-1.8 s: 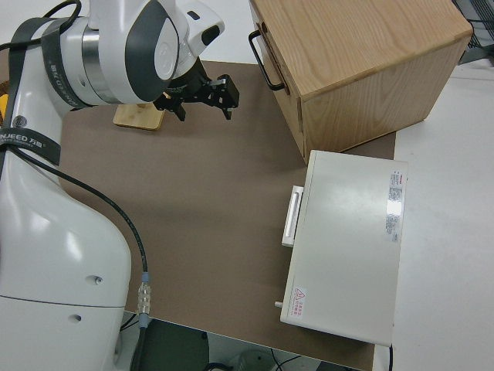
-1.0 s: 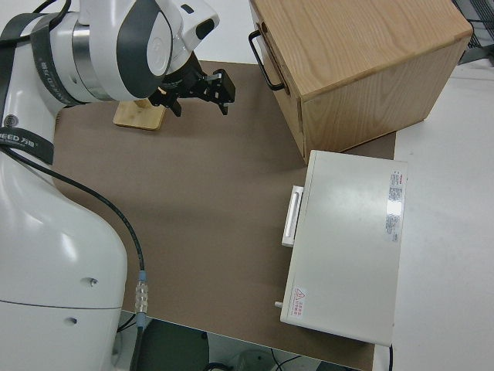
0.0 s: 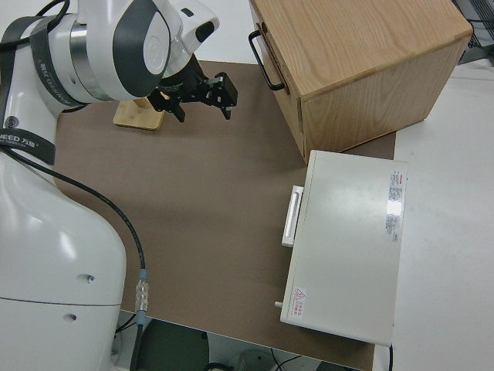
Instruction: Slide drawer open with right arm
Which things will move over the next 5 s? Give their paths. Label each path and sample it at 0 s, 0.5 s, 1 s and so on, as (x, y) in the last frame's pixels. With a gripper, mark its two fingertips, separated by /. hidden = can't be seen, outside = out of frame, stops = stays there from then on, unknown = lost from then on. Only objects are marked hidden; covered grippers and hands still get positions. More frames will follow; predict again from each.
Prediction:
robot's right gripper: (226, 116)/(183, 118) (219, 113)/(179, 121) (216, 101)/(179, 116) (206, 78)/(181, 105) (210, 62)/(197, 93) (195, 54)/(195, 84) (206, 52)/(213, 80) (222, 52)/(230, 80) (235, 42)/(244, 71) (253, 42)/(260, 70) (265, 41)/(270, 69)

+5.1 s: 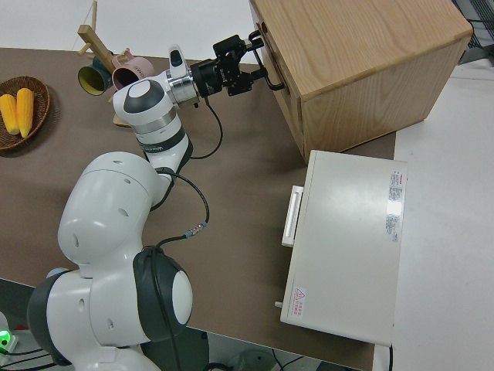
wooden drawer with black handle: (326, 49) (326, 49) (326, 49) (313, 54) (291, 63) (270, 71) (250, 78) (234, 85) (227, 88) stops
small green carton: hidden hidden hidden hidden hidden (266, 85) (246, 93) (229, 99) (223, 102) (221, 104) (219, 105)
robot's right gripper: (265, 41)/(269, 69) (270, 47)/(272, 60) (270, 52)/(271, 58) (260, 55)/(261, 61) (231, 67)/(232, 72) (207, 77)/(209, 82) (184, 87)/(186, 92) (165, 94)/(168, 99) (161, 96)/(164, 101) (159, 97)/(162, 102) (156, 95)/(162, 105)

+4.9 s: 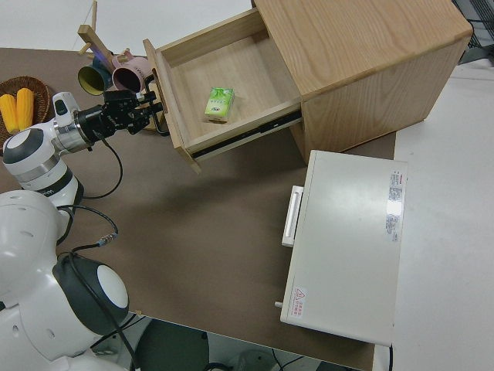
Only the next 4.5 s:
robot's right gripper: (159, 97)/(163, 103) (144, 92)/(157, 112) (143, 94)/(157, 115) (132, 102)/(139, 122) (115, 102)/(113, 123) (126, 99)/(110, 117) (146, 102)/(115, 112) (184, 102)/(144, 104) (227, 111)/(183, 109) (237, 118)/(193, 116)

